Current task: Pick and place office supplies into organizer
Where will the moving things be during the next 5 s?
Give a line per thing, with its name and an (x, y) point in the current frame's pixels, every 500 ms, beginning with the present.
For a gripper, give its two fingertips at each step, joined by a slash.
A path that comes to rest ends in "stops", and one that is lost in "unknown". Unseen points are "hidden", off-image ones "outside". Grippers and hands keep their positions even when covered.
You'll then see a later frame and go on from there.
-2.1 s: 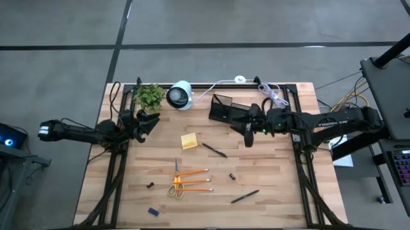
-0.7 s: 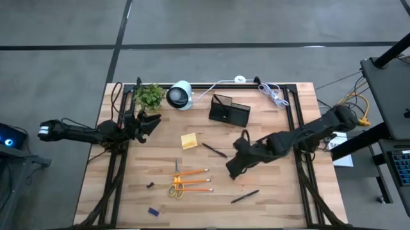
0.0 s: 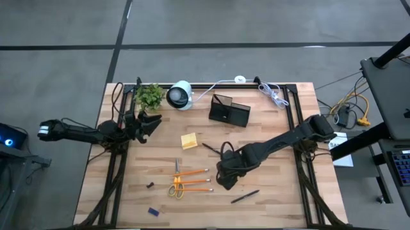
robot's right gripper: (231, 178)/(237, 173) (231, 178)/(237, 173) (229, 177)/(235, 172) (229, 179)/(235, 173) (230, 178)/(235, 174) (232, 177)/(233, 176) (233, 177)/(233, 177) (228, 176)/(228, 176) (219, 168)/(219, 168) (212, 149)/(212, 149) (211, 130)/(212, 130)

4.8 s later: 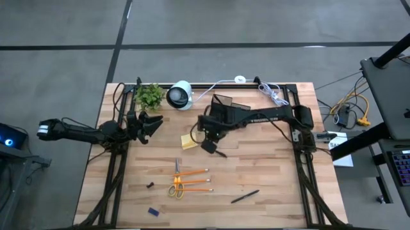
robot's right gripper: (211, 137)/(211, 137) (214, 121)/(214, 121) (217, 111)/(217, 111) (214, 107)/(214, 107) (214, 111)/(214, 111) (215, 113)/(215, 113) stops

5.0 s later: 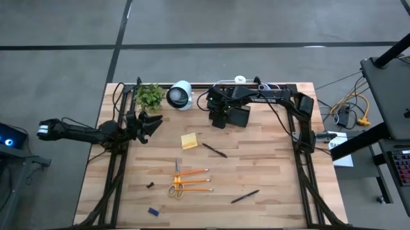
robot's right gripper: (217, 115)/(217, 114) (214, 112)/(215, 110) (219, 125)/(219, 119) (235, 146)/(233, 140) (241, 166)/(239, 159) (244, 186)/(241, 177) (245, 202)/(241, 194) (244, 204)/(241, 197) (242, 205)/(239, 197) (245, 202)/(242, 194) (243, 199)/(242, 196)

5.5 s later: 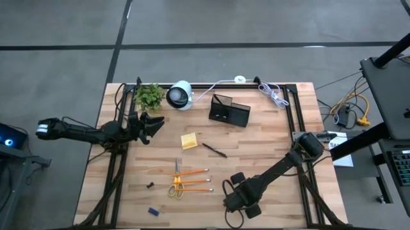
black pen: hidden hidden (224, 174) (215, 166) (202, 149) (198, 127) (206, 104) (214, 90) stops
robot's right gripper: (244, 198)/(243, 198) (242, 196)/(242, 196) (227, 178)/(227, 177) (212, 167)/(212, 167) (197, 149)/(198, 148) (194, 126)/(194, 126) (204, 99)/(204, 99) (214, 86)/(214, 86) (217, 82)/(217, 82) (217, 87)/(217, 87) (214, 86)/(214, 86)

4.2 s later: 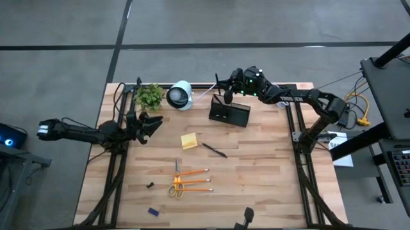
black pen: (218, 84) (216, 87) (215, 90) (215, 94) (217, 99) (218, 101) stops
robot's right gripper: (217, 83)/(217, 83) (216, 87)/(216, 87) (214, 86)/(214, 86) (213, 94)/(213, 94) (215, 98)/(215, 98) (216, 101)/(217, 101) (217, 99)/(217, 98) (218, 101)/(218, 100) (218, 102)/(218, 99) (216, 97)/(217, 95) (219, 98)/(219, 96)

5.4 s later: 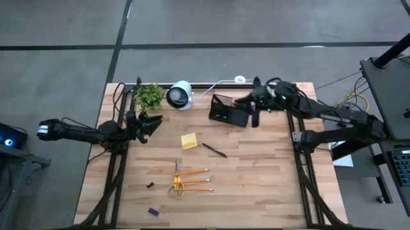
robot's left gripper: (162, 117)/(162, 121) (162, 117)/(162, 121) (171, 119)/(170, 123) (189, 132)/(188, 137) (194, 145)/(194, 151) (199, 163)/(200, 170) (197, 171)/(199, 177) (192, 171)/(194, 177) stops
robot's right gripper: (233, 104)/(233, 102) (245, 112)/(245, 110) stops

